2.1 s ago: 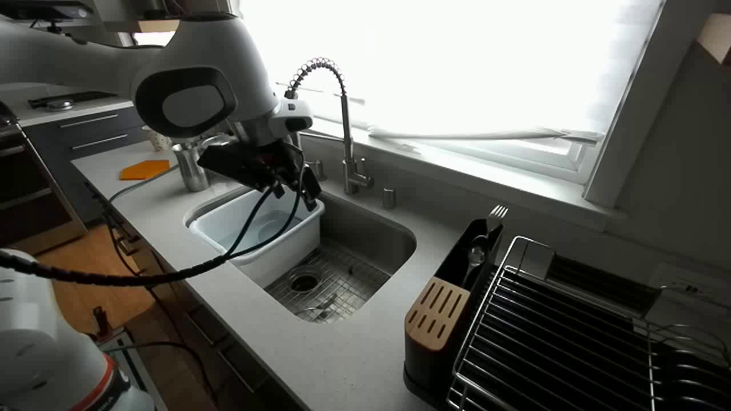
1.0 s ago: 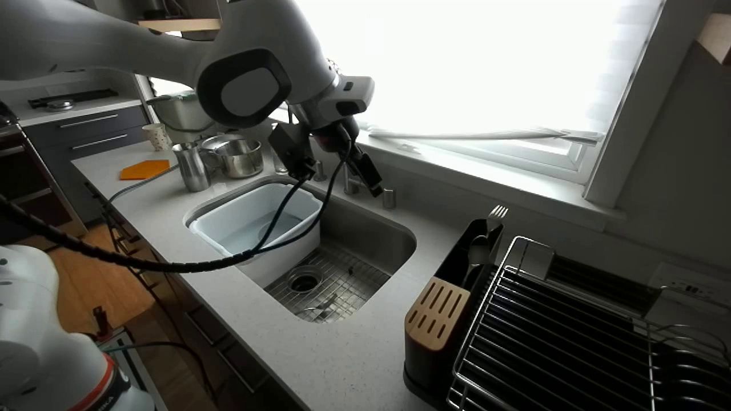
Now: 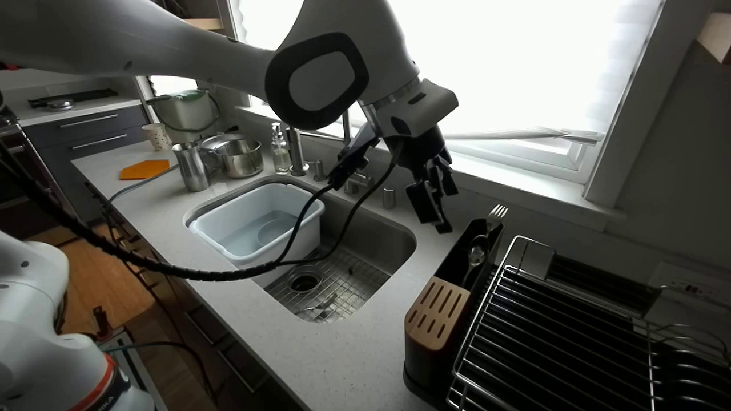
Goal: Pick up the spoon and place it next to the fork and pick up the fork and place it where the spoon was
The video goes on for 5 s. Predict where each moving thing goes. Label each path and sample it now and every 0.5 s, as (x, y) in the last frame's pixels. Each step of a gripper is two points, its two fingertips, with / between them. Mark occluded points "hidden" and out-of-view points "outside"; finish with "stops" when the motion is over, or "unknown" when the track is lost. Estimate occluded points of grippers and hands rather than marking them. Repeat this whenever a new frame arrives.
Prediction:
metal spoon: (472, 268) (472, 268) (472, 268) (472, 268) (472, 268) (474, 267) (478, 250) (479, 215) (481, 173) (482, 177) (486, 193)
gripper: (447, 231)/(452, 197) (458, 247)/(467, 212) (465, 242)/(471, 210) (473, 244)/(477, 213) (482, 252)/(485, 234) (485, 246)/(485, 244) (492, 228)/(493, 226) (494, 180)/(494, 178) (491, 133)/(491, 131) (494, 145)/(494, 143) (498, 161)/(498, 159)

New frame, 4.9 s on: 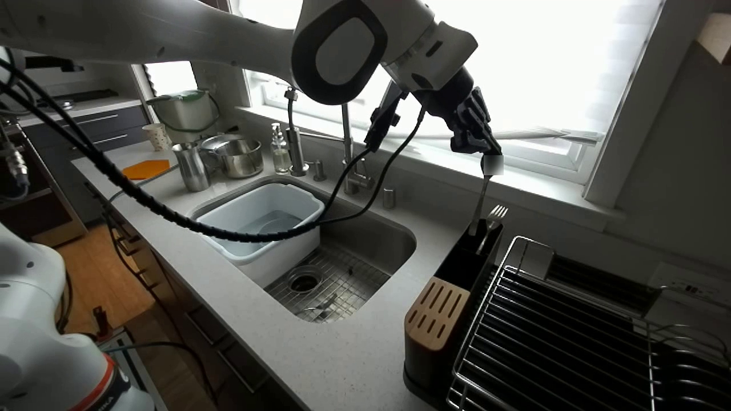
metal spoon: (484, 188) (489, 205) (484, 226) stops
gripper: (496, 158)/(497, 156) (501, 174)/(502, 172) (504, 197)/(507, 181) (496, 204)/(500, 168) (489, 207)/(493, 172) (499, 210)/(502, 177) (512, 218)/(504, 192) (519, 229)/(498, 206) (516, 228)/(500, 213) (518, 219)/(509, 212) (523, 207)/(515, 201)

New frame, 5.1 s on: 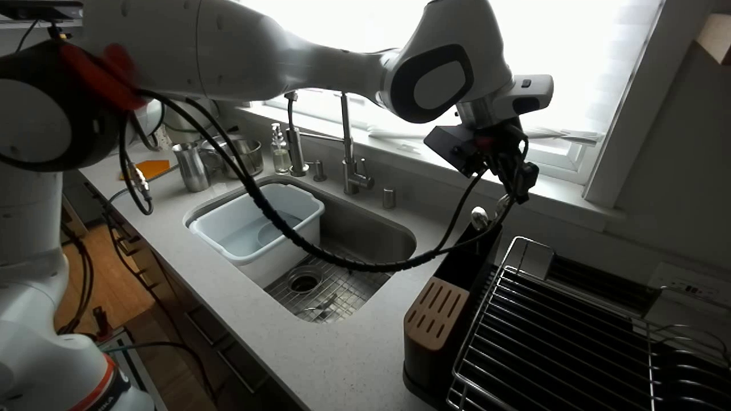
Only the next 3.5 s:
metal fork: (492, 224) (499, 207) (506, 192) (509, 192) (503, 195) (494, 203) (491, 227) (487, 254)
gripper: (524, 203)/(516, 197) (533, 173)/(524, 168) (539, 163)/(530, 158) (545, 161)/(535, 156) (537, 162)/(527, 157) (528, 173)/(518, 169) (524, 182)/(514, 177) (529, 182)/(500, 170)

